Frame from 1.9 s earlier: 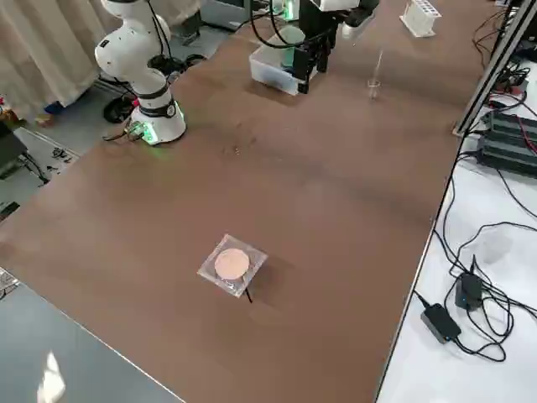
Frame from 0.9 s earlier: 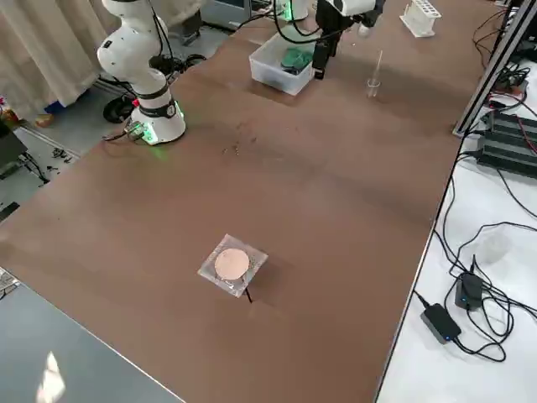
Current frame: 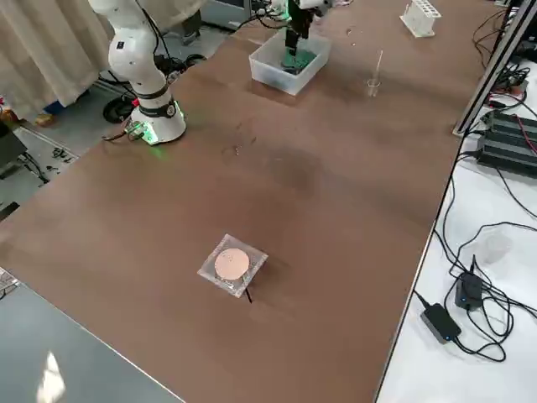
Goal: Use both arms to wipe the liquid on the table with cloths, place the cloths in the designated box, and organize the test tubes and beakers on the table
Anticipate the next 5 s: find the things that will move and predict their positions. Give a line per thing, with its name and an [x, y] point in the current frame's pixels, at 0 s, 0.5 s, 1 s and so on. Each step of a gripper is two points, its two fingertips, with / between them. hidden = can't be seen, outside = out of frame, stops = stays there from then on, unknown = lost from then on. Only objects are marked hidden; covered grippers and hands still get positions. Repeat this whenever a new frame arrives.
green cloth: [297, 59] [297, 59] [297, 59] [297, 59] [297, 59] [297, 59] [299, 59] [302, 55] [306, 51] [314, 43] [338, 26]
robot's left gripper: [336, 5]/outside [317, 32]/[328, 27] [306, 49]/[317, 44] [310, 51]/[321, 46] [310, 50]/[321, 45] [310, 50]/[320, 45] [308, 50]/[319, 44] [301, 55]/[309, 50] [304, 52]/[304, 52] [317, 20]/[317, 20] outside
robot's right gripper: [294, 55]/[305, 40] [289, 42]/[301, 28] [291, 52]/[304, 39] [290, 56]/[304, 43] [288, 56]/[303, 44] [287, 64]/[304, 54] [286, 63]/[303, 53] [286, 63]/[302, 53] [286, 63]/[303, 53] [292, 52]/[308, 42] [289, 45]/[307, 35]

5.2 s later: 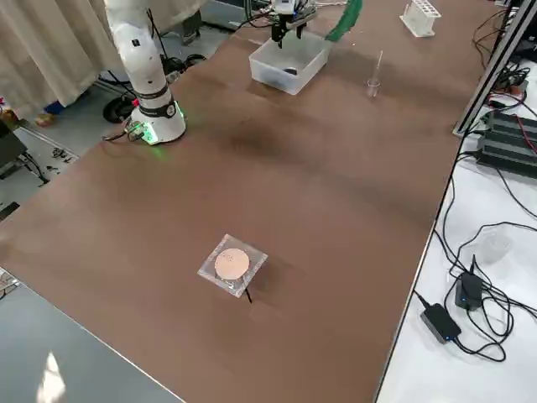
green cloth: [347, 18] [351, 30] [351, 35] [349, 30] [346, 25] [346, 29] [348, 39] [349, 45] [345, 36] stops
robot's left gripper: outside [351, 7]/[351, 7] [348, 29]/[348, 29] [342, 25]/[342, 25] [341, 17]/[341, 17] [343, 10]/[343, 10] [339, 20]/[339, 20] [337, 39]/[337, 39] [337, 32]/[337, 32] [346, 11]/[346, 11] [354, 15]/[354, 15]
robot's right gripper: [281, 48]/[299, 39] [274, 66]/[293, 63] [278, 75]/[296, 73] [290, 75]/[294, 75] [297, 70]/[297, 70] [293, 67]/[294, 67] [280, 69]/[293, 69] [272, 76]/[287, 78] [283, 76]/[285, 77] [291, 60]/[293, 60] [299, 44]/[300, 44]

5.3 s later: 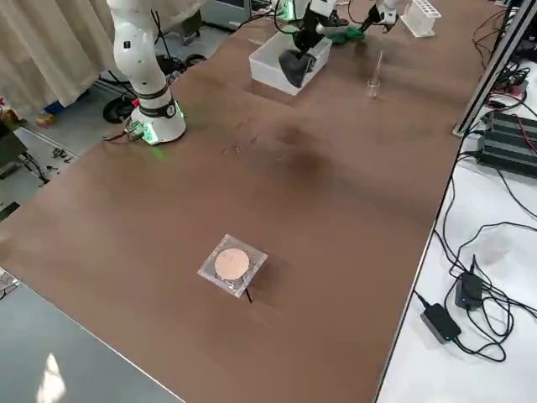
green cloth: [345, 34] [354, 35] [341, 23] [322, 20] [304, 24] [299, 26] [298, 28] [297, 37] [296, 48] [295, 58] [295, 58]
dark gray cloth: [294, 68] [291, 93] [282, 115] [264, 129] [241, 138] [232, 148] [228, 158] [233, 155] [244, 144] [248, 137] [224, 151]
robot's left gripper: [359, 30]/[359, 30] [366, 21]/[366, 21] outside outside outside outside outside [300, 1]/[301, 0] [314, 3]/[318, 1] [360, 5]/[366, 1] [381, 33]/[384, 31]
robot's right gripper: [299, 58]/[301, 57] [296, 84]/[297, 84] [287, 101]/[288, 101] [267, 127]/[269, 126] [244, 133]/[246, 132] [231, 141]/[232, 140] [229, 150]/[231, 149] [231, 166]/[232, 164] [255, 134]/[256, 133] [259, 124]/[261, 122] [230, 148]/[232, 147]

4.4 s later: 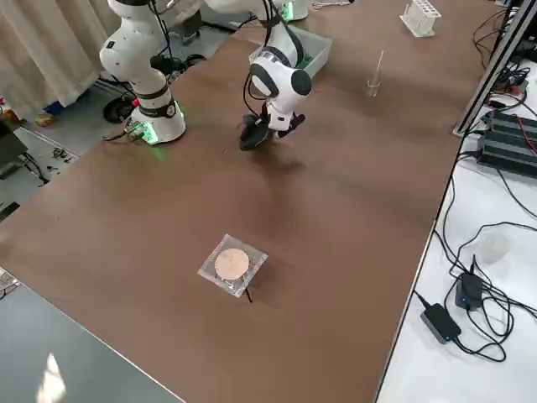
dark gray cloth: [253, 134] [229, 148] [204, 162] [225, 151] [246, 139] [246, 139] [224, 154] [231, 147] [260, 121] [272, 101] [279, 83]
robot's left gripper: [353, 0]/outside [378, 30]/[381, 28] [382, 47]/[385, 45] [382, 55]/[385, 52] [385, 55]/[387, 54] [381, 57]/[382, 56] stops
robot's right gripper: [260, 123]/[261, 122] [238, 142]/[240, 141] [211, 153]/[213, 152] [225, 138]/[228, 137] [250, 131]/[252, 129] [254, 128]/[256, 127] [224, 156]/[227, 155] [220, 159]/[222, 158] [265, 112]/[267, 110] [292, 51]/[294, 49] [292, 20]/[293, 19]

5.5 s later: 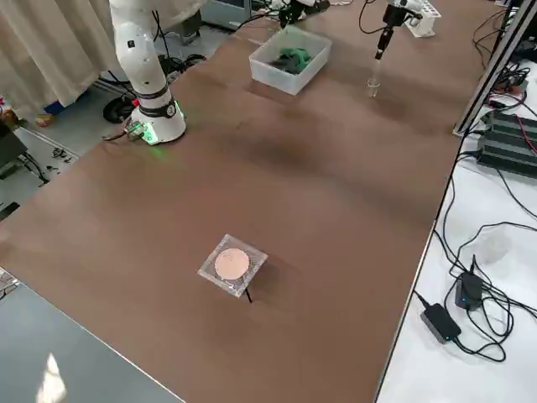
thin glass test tube: [375, 72] [381, 55] [388, 37] hidden hidden hidden hidden hidden hidden hidden hidden
robot's left gripper: [379, 57]/[380, 56] [383, 50]/[384, 49] [386, 18]/[388, 18] outside outside outside outside outside outside outside outside
robot's right gripper: [283, 28]/[292, 24] [315, 30]/[328, 16] [341, 49]/[344, 29] [354, 61]/[344, 41] [369, 65]/[352, 49] [378, 81]/[358, 72] [381, 97]/[361, 90] [377, 101]/[357, 95] [376, 98]/[356, 92] [378, 92]/[359, 86] [377, 88]/[358, 81]

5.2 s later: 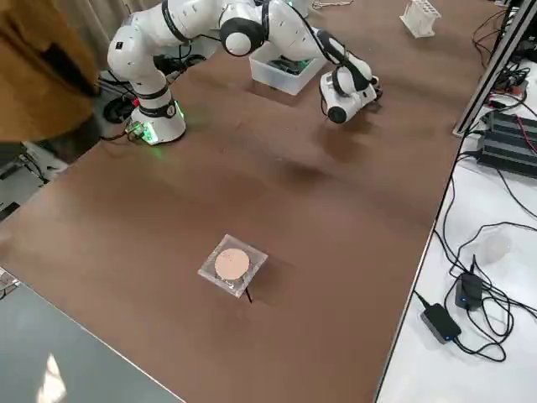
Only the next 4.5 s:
robot's right gripper: [378, 87]/[359, 81] [377, 86]/[362, 80] [377, 86]/[366, 81] [383, 84]/[372, 80] [390, 81]/[380, 77] [401, 93]/[389, 89] [393, 115]/[380, 108] [365, 135]/[352, 125] [329, 167]/[316, 154] [300, 186]/[288, 172]

